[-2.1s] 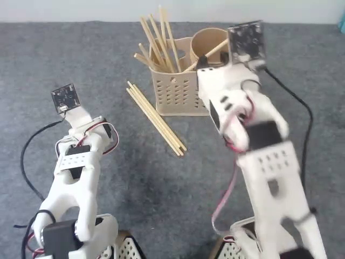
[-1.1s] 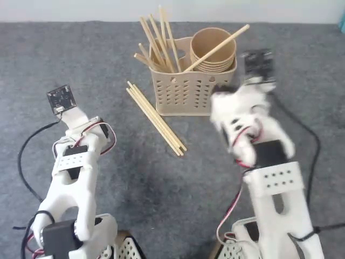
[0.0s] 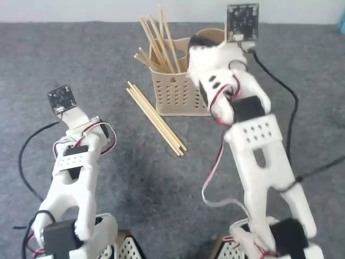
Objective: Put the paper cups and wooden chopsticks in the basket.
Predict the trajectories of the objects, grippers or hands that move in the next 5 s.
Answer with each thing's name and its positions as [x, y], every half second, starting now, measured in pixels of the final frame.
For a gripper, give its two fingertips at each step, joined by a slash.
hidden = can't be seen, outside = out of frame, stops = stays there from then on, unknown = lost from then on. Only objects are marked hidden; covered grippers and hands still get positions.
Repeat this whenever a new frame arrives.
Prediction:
wooden chopstick: [158, 117] [158, 117] [158, 117] [158, 117] [156, 118] [165, 128] [175, 139] [184, 150] [184, 150] [185, 149] [186, 143]
wooden chopstick: [153, 122] [153, 122] [153, 122] [153, 122] [154, 119] [164, 134] [175, 150] [186, 166] stops
wooden chopstick: [156, 121] [156, 121] [156, 121] [156, 121] [153, 114] [153, 117] [153, 119] stops
left gripper: [96, 123]/[101, 120] [90, 120]/[95, 116] [84, 117]/[88, 113] [92, 109]/[96, 106] stops
right gripper: [191, 38]/[195, 36] [184, 101]/[189, 98] [175, 148]/[187, 141] [167, 145]/[181, 135] [170, 136]/[176, 131] [180, 149]/[186, 143] [189, 161]/[197, 155] [198, 174]/[207, 167] [185, 159]/[195, 151] [178, 148]/[186, 141] [182, 143]/[186, 139]

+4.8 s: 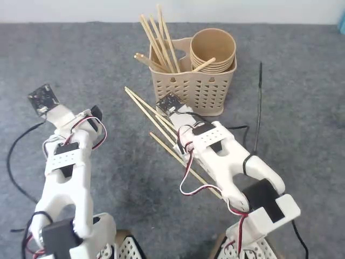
wooden chopstick: [186, 146] [186, 139] [174, 90] [189, 55] [199, 29] [193, 41] [187, 52] [182, 62] stops
wooden chopstick: [157, 113] [157, 114] [157, 114] [157, 114] [157, 114] [157, 114] [157, 114] [157, 114] [155, 113] [151, 112] [151, 112]
right gripper: [180, 144]/[184, 140] [184, 141]/[189, 138] [178, 104]/[183, 100] [190, 58]/[196, 57] [199, 28]/[206, 28] [195, 63]/[205, 62] [192, 98]/[204, 96] [187, 130]/[200, 126] [177, 143]/[190, 134] [175, 137]/[185, 129] [172, 137]/[183, 128]

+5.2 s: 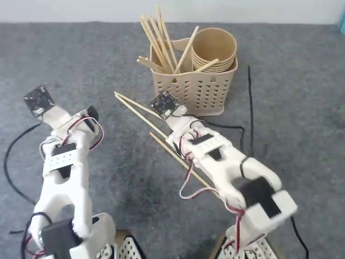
beige perforated basket: [193, 79] [193, 79] [193, 79] [193, 79] [193, 79] [193, 79] [193, 79] [193, 79] [193, 79] [199, 83] [205, 86]
stack of paper cups: [214, 52] [214, 52] [214, 52] [214, 52] [214, 52] [214, 52] [214, 52] [214, 52] [214, 52] [220, 52] [226, 52]
wooden chopstick: [182, 62] [182, 62] [182, 62] [182, 62] [182, 62] [182, 62] [182, 62] [182, 62] [182, 62] [190, 65] [198, 69]
wooden chopstick: [150, 112] [156, 120] [141, 139] [141, 139] [141, 138] [141, 137] hidden [175, 103] [194, 35] [192, 58] [189, 81]
wooden chopstick: [186, 166] [186, 166] [186, 166] [186, 166] hidden [182, 165] hidden [181, 172] stops
left gripper: [88, 110]/[92, 106] [88, 110]/[92, 106] [88, 110]/[92, 106] [60, 108]/[65, 105] [43, 115]/[47, 111] [42, 114]/[46, 111] [43, 114]/[47, 110] [46, 112]/[50, 109] [65, 108]/[70, 105] [68, 107]/[72, 104] [70, 106]/[75, 103]
right gripper: [170, 138]/[181, 128] [174, 138]/[178, 134] [197, 176]/[204, 169] [182, 179]/[191, 165] [149, 148]/[158, 136] [142, 139]/[145, 134] [148, 129]/[152, 125] [173, 105]/[180, 100] [184, 30]/[190, 29] [191, 40]/[210, 37] [199, 51]/[230, 45]

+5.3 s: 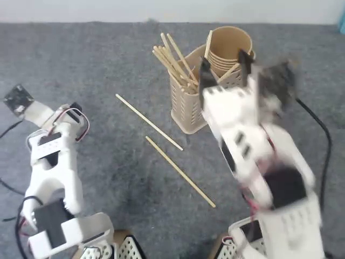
wooden chopstick: [181, 172] [181, 172] [181, 172] [180, 168] [179, 165] [192, 133] [221, 65] [221, 45] [215, 71] [220, 79] [220, 79]
left gripper: [72, 106]/[76, 103] [72, 107]/[77, 104] [71, 107]/[75, 104] [70, 108]/[75, 104] [70, 108]/[75, 105] [70, 108]/[74, 105] [70, 108]/[74, 105] [70, 108]/[74, 105] [70, 108]/[74, 105] [68, 108]/[72, 105] [59, 108]/[63, 104]
right gripper: [203, 58]/[242, 50] [211, 128]/[247, 122] [169, 166]/[188, 152] [166, 159]/[179, 149] [163, 152]/[171, 146] [179, 121]/[185, 119] [218, 56]/[228, 57] [228, 18]/[239, 19] [214, 44]/[235, 41] [212, 81]/[239, 73] [169, 144]/[192, 132]

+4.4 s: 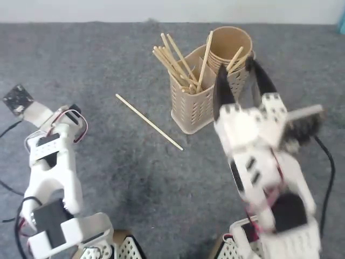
wooden chopstick: [203, 72] [203, 72] [203, 72] [203, 72] [203, 72] [203, 72] [203, 72] [203, 72] [203, 72] [206, 74] [211, 77]
wooden chopstick: [149, 122] [149, 122] [149, 122] [149, 122] [141, 124] [130, 127] [171, 83] [211, 39] [220, 32] [222, 42] [220, 62]
left gripper: [70, 108]/[74, 105] [60, 107]/[64, 104] [55, 109]/[59, 106] [51, 111]/[54, 107] [51, 111]/[54, 107] [51, 111]/[54, 107] [61, 108]/[65, 105] [71, 105]/[75, 102] [73, 104]/[78, 101] [78, 105]/[82, 102] [83, 106]/[88, 103]
right gripper: [223, 64]/[250, 57] [172, 146]/[196, 134] [158, 137]/[177, 125] [144, 128]/[157, 115] [140, 129]/[148, 122] [133, 133]/[137, 129] [171, 83]/[177, 81] [209, 32]/[216, 33] [220, 22]/[227, 23] [223, 33]/[233, 32] [220, 58]/[235, 55]

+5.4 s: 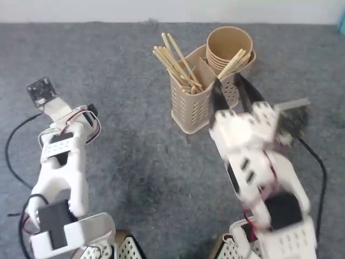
left gripper: [88, 107]/[92, 104] [99, 112]/[103, 109] [111, 107]/[119, 104] [122, 86]/[142, 85] [113, 102]/[127, 101] [101, 119]/[106, 118] [100, 135]/[104, 134] [103, 151]/[107, 150] [104, 162]/[109, 161] [105, 166]/[109, 165] [105, 166]/[109, 165]
right gripper: [217, 79]/[237, 74] [226, 140]/[245, 138] [220, 156]/[238, 154] [220, 151]/[237, 149] [219, 151]/[230, 149] [218, 152]/[223, 150] [222, 159]/[225, 157] [226, 168]/[230, 167] [229, 176]/[233, 174] [229, 182]/[233, 180] [229, 182]/[233, 180]

